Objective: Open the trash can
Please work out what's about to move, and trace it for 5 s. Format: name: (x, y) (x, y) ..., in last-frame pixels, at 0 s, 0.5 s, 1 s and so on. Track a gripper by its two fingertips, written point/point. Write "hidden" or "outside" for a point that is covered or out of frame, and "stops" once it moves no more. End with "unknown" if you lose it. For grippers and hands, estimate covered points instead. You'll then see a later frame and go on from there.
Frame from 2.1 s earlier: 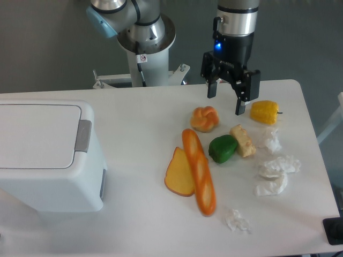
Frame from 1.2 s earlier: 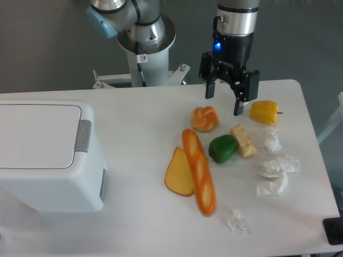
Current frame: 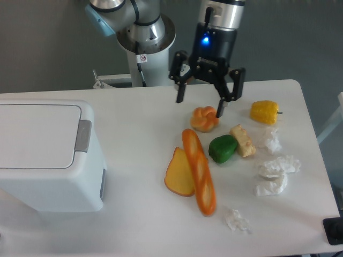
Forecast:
gripper: (218, 116)/(182, 102) (192, 125)/(151, 112) (171, 133)/(129, 121) (154, 137)/(112, 126) (144, 142)/(104, 131) (138, 145)/(98, 133) (134, 146)/(94, 134) (130, 148)/(91, 136) stops

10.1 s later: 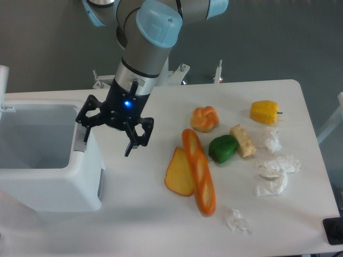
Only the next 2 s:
gripper: (125, 154)/(87, 141) (125, 154)/(88, 141) (125, 153)/(87, 140) (130, 154)/(91, 139) (162, 152)/(123, 138)

